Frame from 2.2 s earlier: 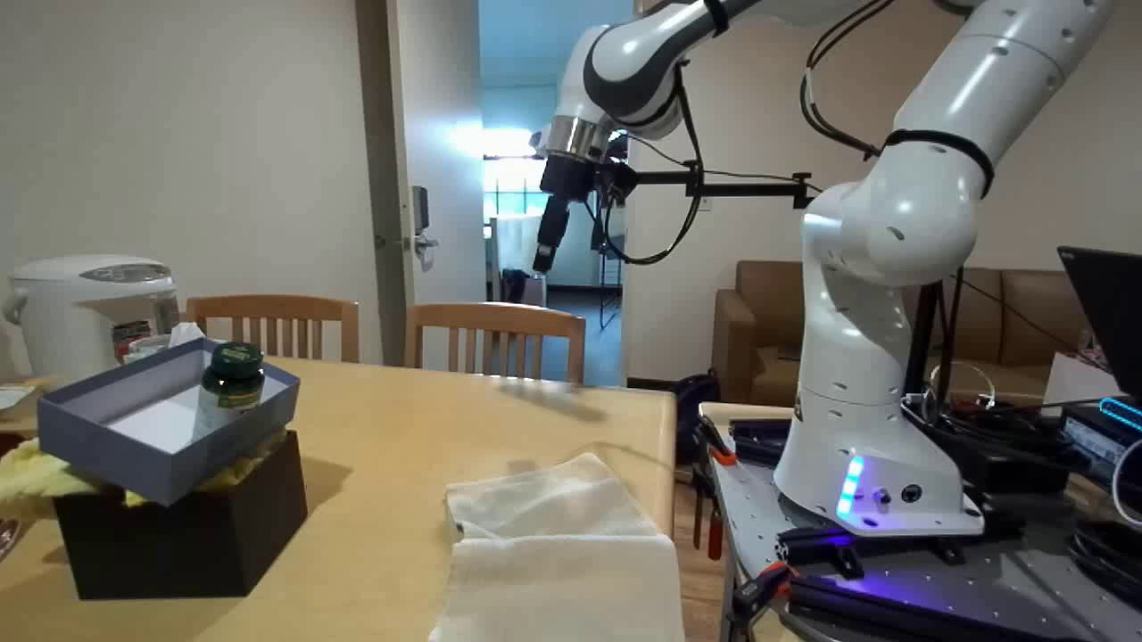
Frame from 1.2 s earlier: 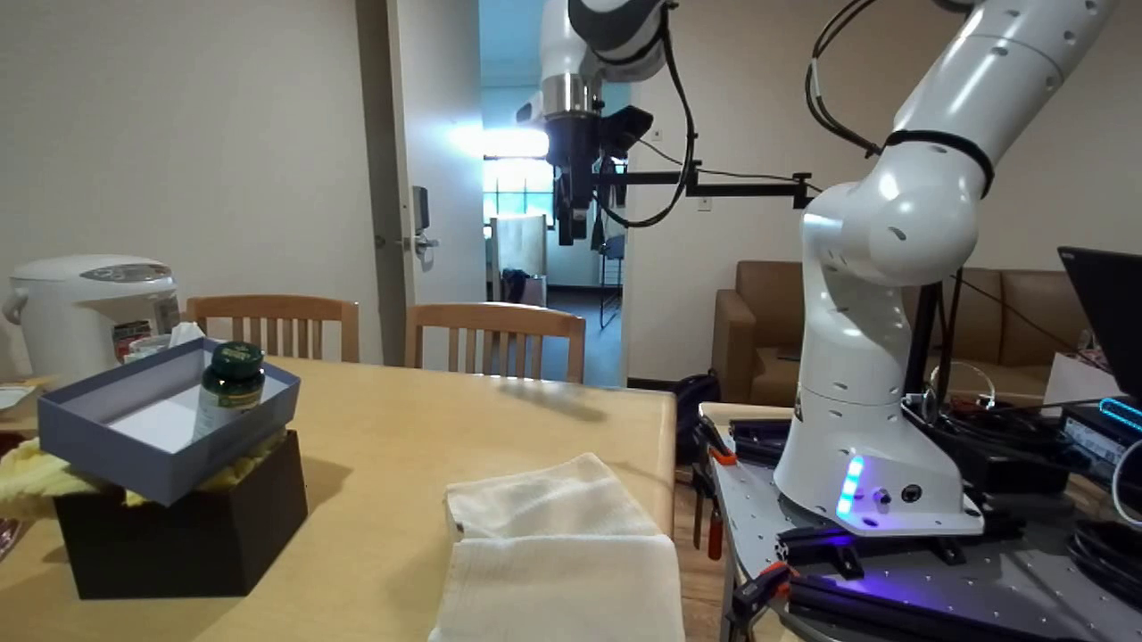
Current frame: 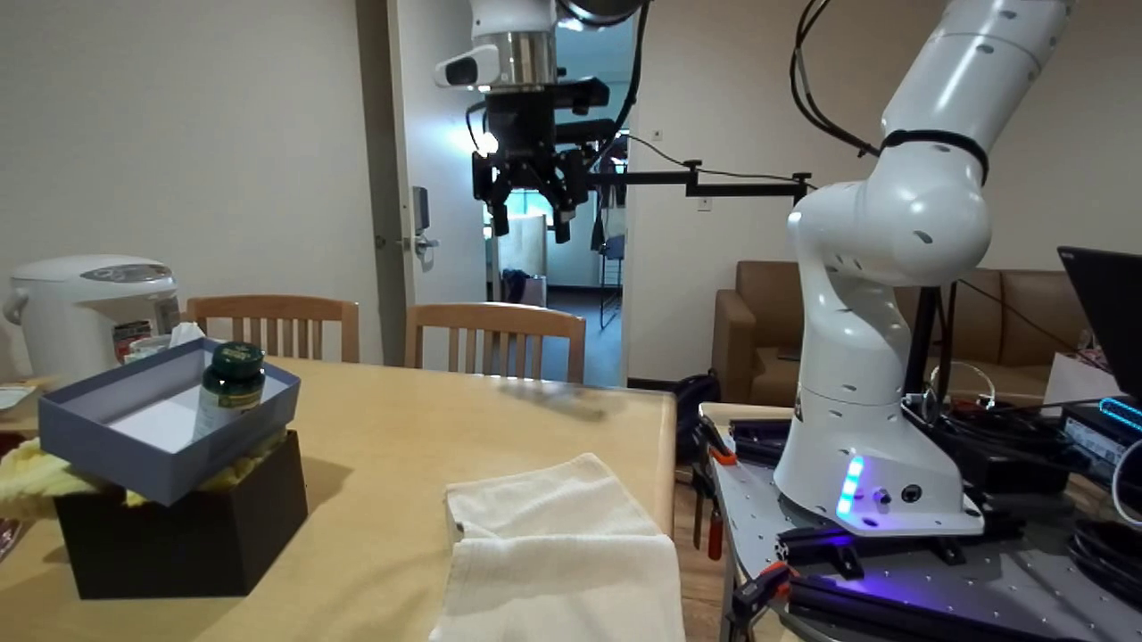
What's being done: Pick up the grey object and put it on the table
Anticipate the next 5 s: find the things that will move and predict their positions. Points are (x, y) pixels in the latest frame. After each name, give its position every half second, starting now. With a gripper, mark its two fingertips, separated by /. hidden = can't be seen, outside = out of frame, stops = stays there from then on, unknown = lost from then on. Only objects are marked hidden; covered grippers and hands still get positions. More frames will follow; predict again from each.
gripper: (505, 234)/(560, 241) (482, 217)/(540, 231) (355, 200)/(418, 241) (284, 254)/(364, 295) (316, 287)/(404, 304) (308, 284)/(391, 307) (305, 303)/(385, 324) (263, 367)/(347, 389) (257, 365)/(342, 388) (256, 358)/(340, 382) (277, 302)/(359, 332)

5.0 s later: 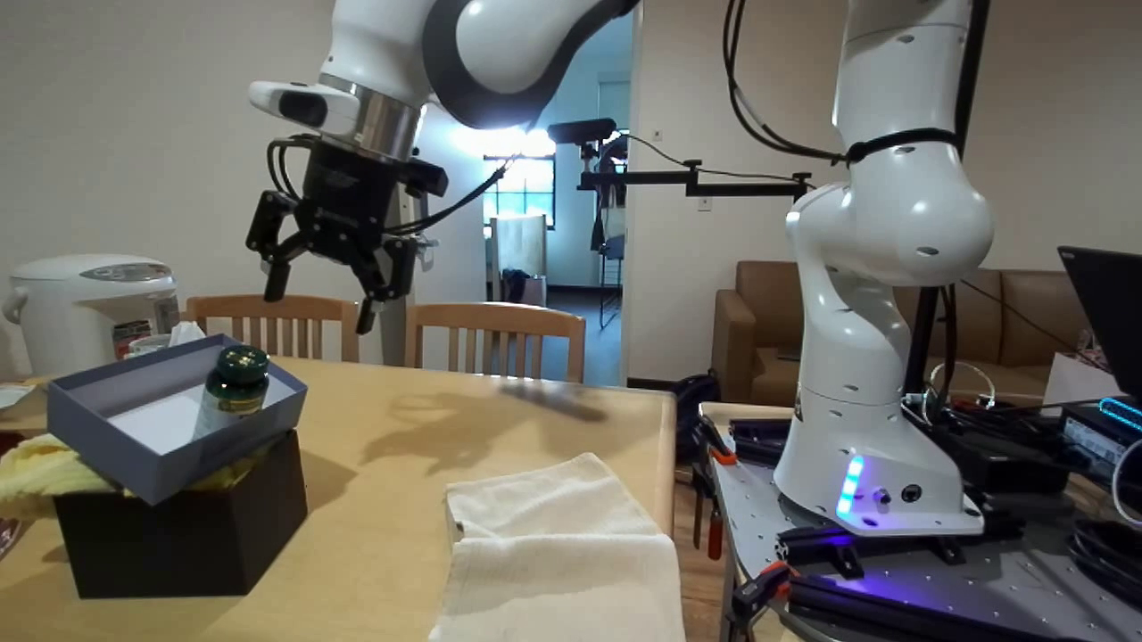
grey box lid: (175, 414) (175, 414) (175, 414) (175, 414) (175, 414) (175, 414) (175, 414) (157, 413) (130, 381) (211, 347) (304, 344)
dark green bottle: (234, 394) (234, 394) (234, 394) (234, 394) (234, 394) (234, 394) (234, 394) (219, 391) (197, 359) (256, 317) (328, 310)
gripper: (277, 302)/(359, 332) (288, 331)/(371, 355) (283, 355)/(367, 377) (282, 357)/(364, 379) (270, 356)/(350, 381) (254, 395)/(328, 422) (275, 411)/(310, 425) (278, 413)/(280, 413) (252, 394)/(254, 395) (310, 352)/(311, 352) (396, 339)/(397, 340)

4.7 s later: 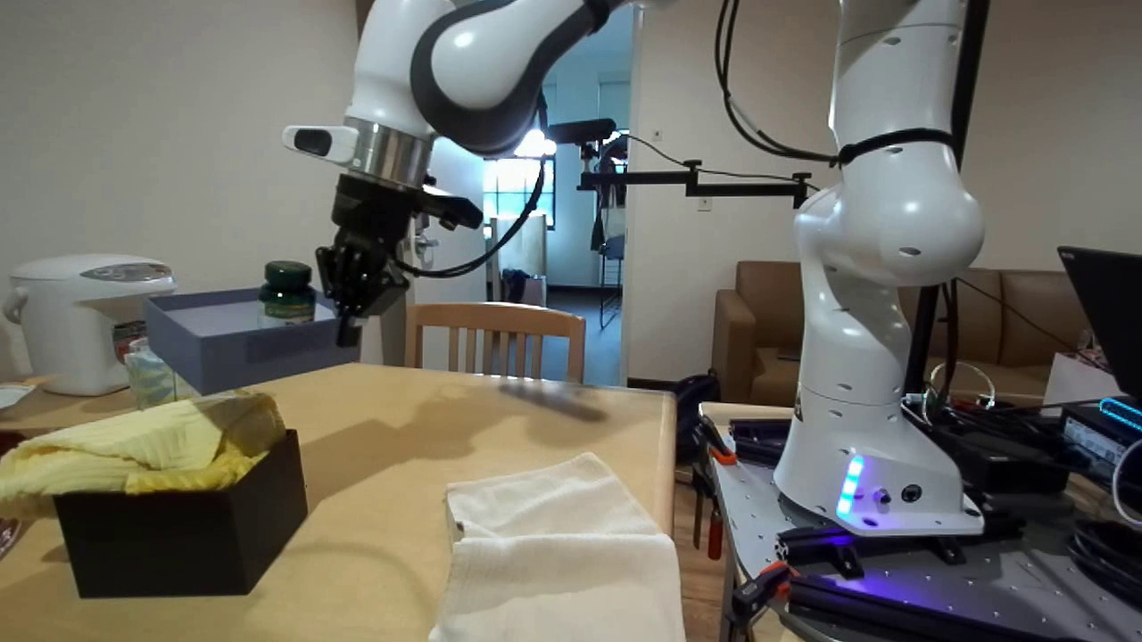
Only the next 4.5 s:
grey box lid: (252, 337) (331, 347) (410, 357) (416, 368) (403, 406) (405, 444) (396, 451) stops
dark green bottle: (285, 303) (350, 314) (414, 325) (424, 343) (409, 384) (406, 420) (393, 432) stops
gripper: (343, 345)/(344, 346) (416, 342)/(417, 342) (460, 360)/(460, 360) (459, 375)/(459, 375) (443, 426)/(443, 426) (441, 460)/(440, 460) (425, 459)/(420, 463) (403, 438)/(389, 453) (412, 356)/(427, 373) (457, 332)/(495, 339)

